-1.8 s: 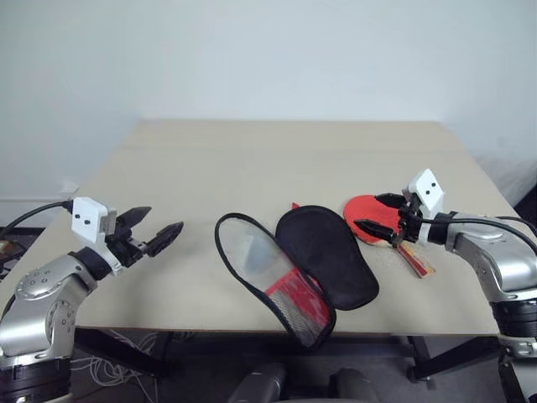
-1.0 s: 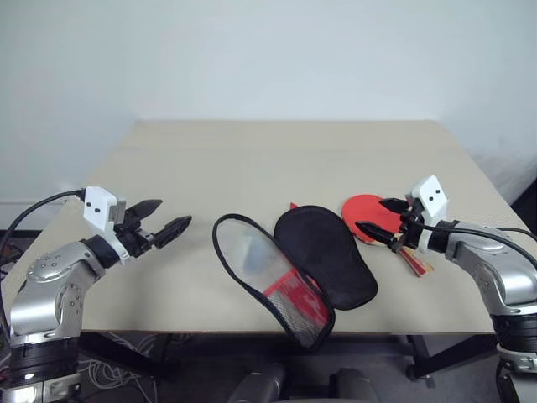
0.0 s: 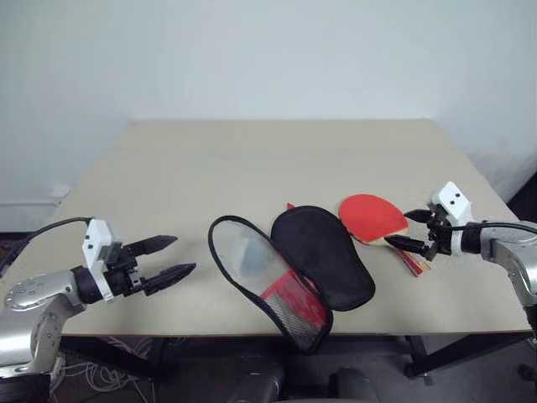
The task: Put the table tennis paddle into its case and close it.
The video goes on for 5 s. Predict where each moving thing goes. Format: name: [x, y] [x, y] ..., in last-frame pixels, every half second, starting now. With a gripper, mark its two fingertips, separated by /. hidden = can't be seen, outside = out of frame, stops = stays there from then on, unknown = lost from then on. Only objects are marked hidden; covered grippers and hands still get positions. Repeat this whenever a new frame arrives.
red table tennis paddle: [380, 228] [380, 228] [380, 224] [356, 202] [326, 220] [320, 241] stops
left gripper: [178, 238]/[196, 264] [173, 235]/[193, 261] [173, 233]/[193, 259] [176, 233]/[197, 259] [178, 233]/[199, 259] [179, 232]/[199, 258] [179, 232]/[200, 258] [179, 233]/[200, 259] [179, 235]/[199, 261] [185, 238]/[205, 264] [203, 241]/[221, 268]
right gripper: [403, 214]/[383, 238] [402, 228]/[382, 250] [397, 236]/[384, 248] [375, 223]/[364, 229] [350, 239]/[339, 246] [345, 258]/[335, 265] [344, 258]/[334, 265] [337, 257]/[328, 264] [346, 249]/[330, 263] [364, 229]/[344, 251] [381, 205]/[363, 232]

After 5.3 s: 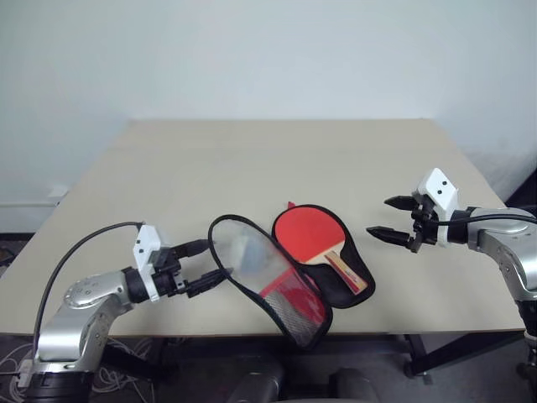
red table tennis paddle: [317, 243] [317, 243] [318, 243] [322, 243] [324, 243] [326, 243] stops
red and black paddle case: [294, 269] [310, 258] [324, 249] [328, 254] [330, 255] [332, 256] stops
blue and white plush zipper charm: [249, 256] [250, 255] [252, 254] [255, 254] [260, 252] [267, 251] [273, 249] [279, 246] [277, 245] stops
left gripper: [216, 242]/[233, 269] [253, 227]/[272, 251] [280, 212]/[300, 229] [271, 191]/[291, 198] [291, 223]/[305, 228] [313, 253]/[322, 258] [333, 276]/[337, 280] [342, 267]/[347, 271] [338, 264]/[343, 268] [334, 261]/[338, 264] [340, 260]/[345, 264]
right gripper: [383, 201]/[366, 229] [396, 189]/[377, 219] [407, 178]/[388, 210] [402, 183]/[384, 216] [397, 187]/[380, 219] [393, 191]/[375, 223] [389, 194]/[371, 226] [386, 195]/[366, 226] stops

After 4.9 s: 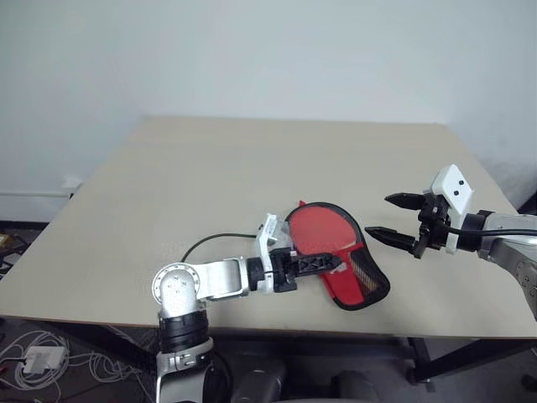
red table tennis paddle: [329, 243] [329, 243] [329, 243] [330, 243] [331, 243] [330, 243] [329, 244] [327, 244] [315, 264] [317, 291] [315, 292]
red and black paddle case: [335, 254] [335, 254] [335, 254] [337, 254] [338, 254] [337, 255] [335, 256] [333, 257] [317, 281] [320, 313] [318, 314]
blue and white plush zipper charm: [274, 243] [271, 248] [264, 251] [268, 251] [271, 250] [269, 251] [265, 252] [262, 250] [247, 259] stops
left gripper: [337, 258]/[342, 262] [352, 268]/[357, 271] [340, 279]/[345, 283] [345, 270]/[350, 275] [349, 265]/[354, 269] [345, 266]/[349, 270] [329, 272]/[333, 276] [322, 275]/[326, 280] [294, 301]/[299, 305] [292, 332]/[295, 338] [292, 335]/[295, 340]
right gripper: [384, 198]/[364, 228] [384, 199]/[364, 229] [383, 202]/[362, 232] [381, 204]/[359, 233] [385, 216]/[369, 250] [390, 228]/[383, 267] [389, 226]/[382, 266] [385, 225]/[378, 265] [378, 226]/[373, 265] [374, 228]/[369, 269] [373, 229]/[368, 270]

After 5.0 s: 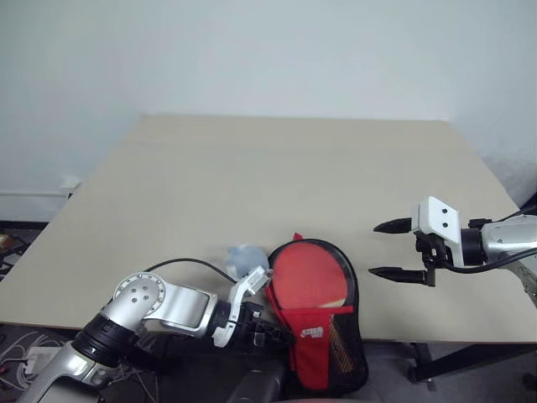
red table tennis paddle: [315, 292] [314, 293] [314, 293] [310, 290] [307, 290] [305, 290] stops
red and black paddle case: [318, 314] [316, 315] [316, 315] [313, 312] [310, 311] [308, 310] stops
blue and white plush zipper charm: [248, 264] [241, 260] [239, 260] [238, 259] [236, 259] [235, 259] [234, 259] [235, 260] stops
left gripper: [292, 335]/[295, 340] [278, 315]/[282, 322] [223, 212]/[242, 233] [224, 228]/[243, 244] [222, 234]/[243, 249] [219, 237]/[241, 252] [218, 240]/[241, 255] [222, 243]/[245, 259] [227, 248]/[250, 264] stops
right gripper: [373, 229]/[368, 270] [364, 228]/[362, 269] [349, 224]/[347, 264] [326, 223]/[315, 257] [305, 240]/[296, 261] [289, 254]/[284, 264] [276, 263]/[274, 267] [268, 262]/[265, 265] [277, 255]/[274, 259] [288, 259]/[285, 263] [281, 261]/[278, 264]

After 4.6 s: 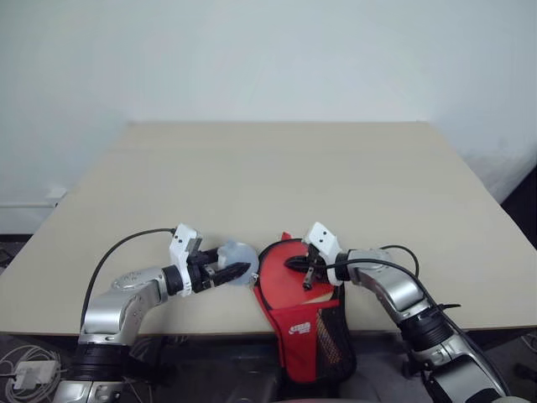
red table tennis paddle: [302, 290] [302, 290] [302, 290] [301, 290] [297, 290] [295, 290] [291, 290] [288, 288] [292, 282] [296, 278] [296, 278]
red and black paddle case: [305, 309] [305, 309] [305, 309] [305, 309] [301, 310] [298, 310] [294, 309] [289, 307] [293, 301] [297, 296] [297, 296]
blue and white plush zipper charm: [237, 263] [237, 263] [237, 263] [235, 263] [223, 265] [222, 259] [222, 255] [223, 247] [236, 233] [251, 221] [264, 212]
left gripper: [228, 249]/[251, 264] [229, 249]/[251, 265] [231, 251]/[250, 265] [236, 260]/[242, 264] [225, 263]/[229, 266] [224, 258]/[229, 260] [223, 253]/[228, 256] [223, 243]/[228, 245] [237, 227]/[242, 230] [254, 215]/[259, 218] [269, 206]/[273, 209]
right gripper: [286, 260]/[284, 264] [279, 261]/[277, 265] [273, 262]/[271, 265] [272, 262]/[269, 265] [271, 263]/[268, 266] [269, 263]/[267, 266] [266, 265]/[264, 268] [264, 266]/[262, 270] [264, 268]/[262, 271] [262, 271]/[260, 274] [261, 271]/[258, 275]

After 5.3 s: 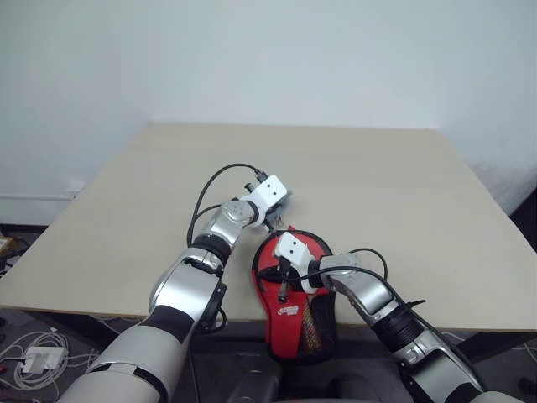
red table tennis paddle: [294, 277] [293, 279] [291, 281] [289, 281] [284, 282] stops
red and black paddle case: [295, 296] [294, 297] [292, 299] [290, 300] [285, 302] stops
blue and white plush zipper charm: [272, 207] [282, 218] [292, 228] [288, 235] [278, 240] [278, 242] [278, 242] [278, 242] [278, 241] [277, 237] [277, 230]
left gripper: [278, 201]/[281, 205] [283, 211]/[285, 217] [289, 221]/[289, 230] [286, 221]/[282, 249] [258, 219]/[256, 252] [252, 247]/[256, 257] [273, 267]/[275, 272] [284, 273]/[286, 276] [287, 274]/[290, 277] [289, 273]/[291, 276] [289, 269]/[292, 272]
right gripper: [259, 271]/[257, 275] [258, 272]/[256, 276] [257, 273]/[254, 277] [256, 274]/[253, 277] [260, 273]/[257, 277] [284, 265]/[281, 273] [299, 237]/[292, 262] [289, 217]/[276, 247] [278, 225]/[268, 255] [277, 236]/[272, 245] [279, 228]/[274, 234]

